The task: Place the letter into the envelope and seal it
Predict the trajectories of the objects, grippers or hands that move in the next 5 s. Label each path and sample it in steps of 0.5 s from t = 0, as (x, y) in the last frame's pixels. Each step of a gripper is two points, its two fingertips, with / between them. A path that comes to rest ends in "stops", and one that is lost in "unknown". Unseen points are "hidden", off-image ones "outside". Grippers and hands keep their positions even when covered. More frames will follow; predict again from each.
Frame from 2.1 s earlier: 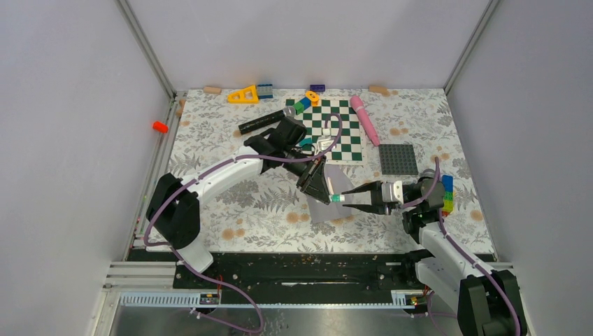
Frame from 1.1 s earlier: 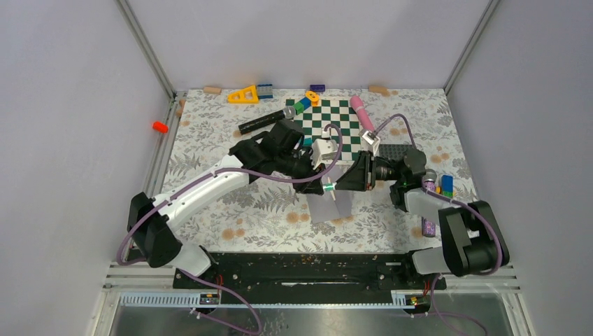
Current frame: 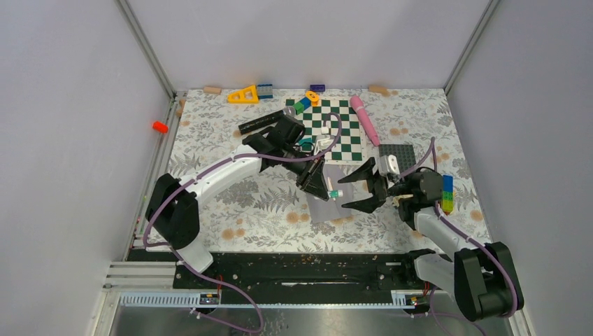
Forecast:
green and white glue stick: (333, 193) (337, 192) (337, 193) (336, 193) (331, 191) (334, 178) (330, 168) (328, 168) (330, 174) stops
robot's left gripper: (329, 196)/(329, 198) (332, 193)/(333, 195) (333, 195)/(333, 196) (332, 196)/(332, 197) (321, 175)/(325, 184) (301, 156)/(314, 162) (305, 170)/(312, 170) (313, 171)/(314, 171) (311, 178)/(312, 178) stops
robot's right gripper: (341, 204)/(338, 181) (338, 203)/(338, 185) (336, 200)/(336, 185) (335, 198)/(335, 192) (336, 194)/(336, 188) (345, 191)/(346, 185) (336, 179)/(337, 175) (328, 170)/(331, 168) (332, 178)/(336, 176) (331, 175)/(335, 174) (327, 181)/(331, 179)

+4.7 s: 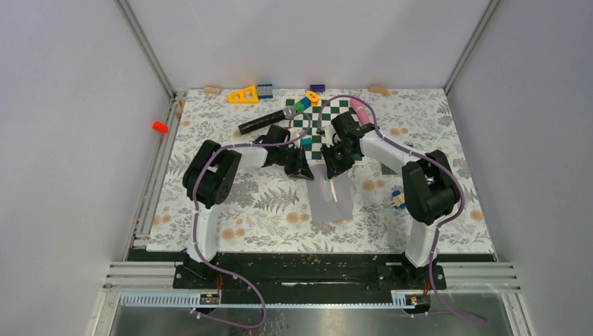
grey envelope: (330, 193) (321, 197) (319, 198) (319, 198) (320, 198) stops
green and white glue stick: (330, 175) (326, 179) (325, 179) (326, 179) (326, 179) (324, 184) (323, 185) (324, 182) (326, 180) stops
robot's left gripper: (313, 178)/(314, 178) (313, 178)/(313, 178) (313, 178)/(315, 177) (310, 182)/(311, 182) (311, 192)/(311, 192) stops
robot's right gripper: (329, 178)/(333, 176) (326, 183)/(329, 181) (326, 184)/(329, 182) (326, 184)/(330, 181) (327, 183)/(330, 181) (324, 188)/(328, 185) (322, 189)/(326, 187) (325, 184)/(329, 182) (330, 178)/(334, 175) (327, 183)/(331, 181) (329, 185)/(333, 182)

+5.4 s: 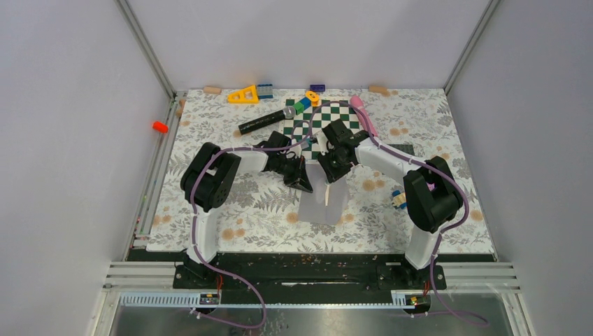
green and white glue stick: (328, 176) (327, 179) (324, 184) (322, 189) (320, 191) (320, 192) (319, 192) (319, 189) (318, 195) (317, 203) (318, 202)
robot's right gripper: (331, 181)/(334, 178) (326, 184)/(330, 181) (325, 191)/(329, 188) (323, 191)/(326, 188) (321, 196)/(324, 193) (317, 203)/(319, 200) (320, 199)/(323, 196) (321, 190)/(324, 187) (320, 198)/(322, 194) (318, 207)/(320, 203) (320, 205)/(322, 201)

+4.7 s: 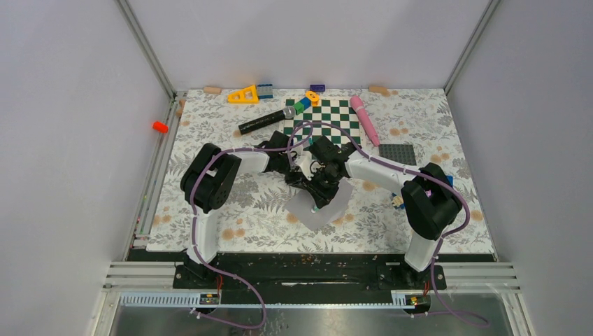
green and white glue stick: (317, 205) (318, 200) (319, 198) (317, 202) (316, 205) (317, 203) (319, 200) (322, 198) (325, 195) (326, 191) (327, 186)
robot's right gripper: (319, 207)/(321, 203) (320, 203)/(323, 199) (322, 198)/(324, 194) (319, 206)/(321, 202) (318, 207)/(321, 203) (320, 205)/(322, 201) (322, 202)/(325, 198) (325, 199)/(328, 196) (327, 196)/(330, 193) (328, 193)/(331, 189) (328, 189)/(331, 186)

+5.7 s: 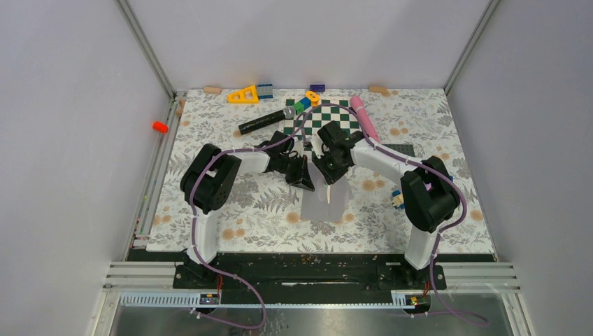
green and white glue stick: (328, 179) (329, 177) (328, 179) (326, 182) (325, 186) (323, 192) (324, 187) (324, 182) (324, 181) (324, 189) (324, 196)
robot's right gripper: (330, 182)/(333, 179) (331, 177)/(335, 174) (328, 179)/(332, 176) (328, 186)/(331, 183) (328, 190)/(331, 187) (325, 195)/(328, 192) (325, 198)/(328, 195) (326, 189)/(329, 186) (324, 183)/(328, 179) (326, 193)/(328, 189) (326, 199)/(329, 195)

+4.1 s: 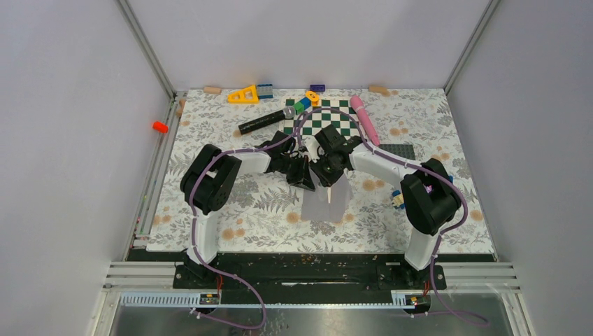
green and white glue stick: (323, 182) (324, 192) (324, 198) (324, 196) (325, 183) (326, 183) (328, 184) (329, 185) (326, 191) (324, 198) (320, 203)
robot's right gripper: (324, 185)/(327, 182) (326, 195)/(329, 191) (327, 200)/(329, 196) (326, 198)/(329, 194) (325, 187)/(328, 183) (329, 181)/(332, 177) (327, 188)/(329, 184) (332, 185)/(335, 181) (332, 193)/(334, 189) (329, 200)/(331, 196) (323, 206)/(325, 202)

